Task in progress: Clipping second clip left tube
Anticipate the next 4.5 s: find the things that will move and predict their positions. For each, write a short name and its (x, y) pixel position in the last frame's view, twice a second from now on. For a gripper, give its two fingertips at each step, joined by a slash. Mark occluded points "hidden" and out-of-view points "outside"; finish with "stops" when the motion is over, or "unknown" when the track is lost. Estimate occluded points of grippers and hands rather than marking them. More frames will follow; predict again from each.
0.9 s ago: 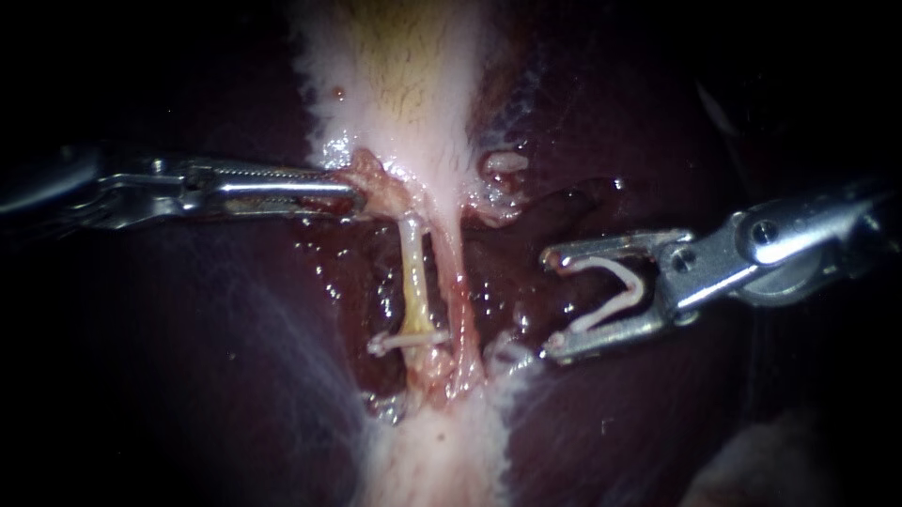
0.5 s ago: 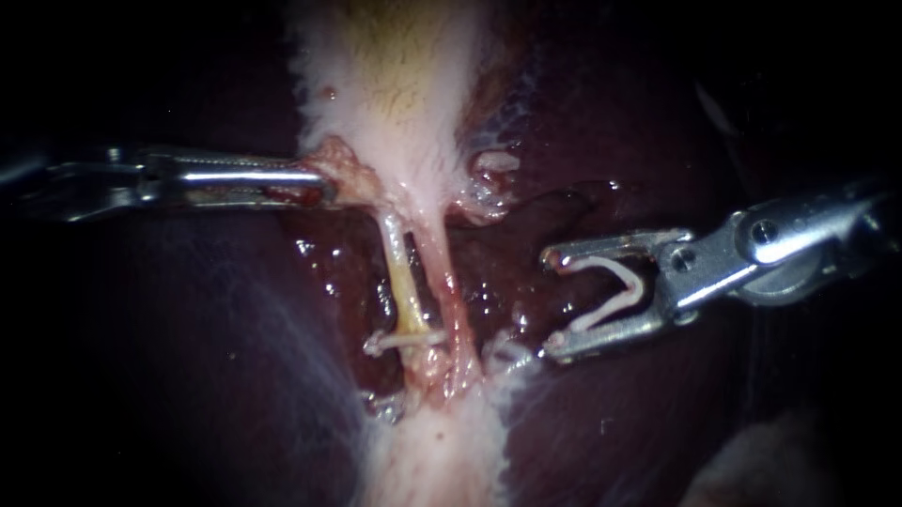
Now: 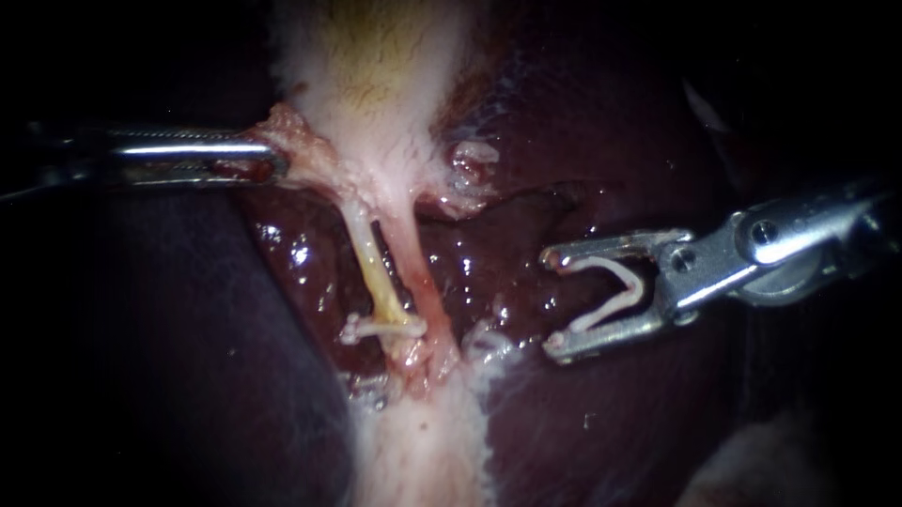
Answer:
white surgical clip: (599, 297) (534, 300) (491, 304) (448, 308) (419, 316) (394, 325) (380, 352) (368, 384) (372, 380) (366, 369)
right gripper: (545, 258)/(547, 351) (486, 262)/(469, 351) (450, 270)/(433, 351) (413, 279)/(398, 352) (384, 288)/(373, 359) (358, 298)/(351, 369) (337, 323)/(335, 400) (318, 352)/(320, 438) (323, 356)/(326, 428) (318, 369)/(320, 387)

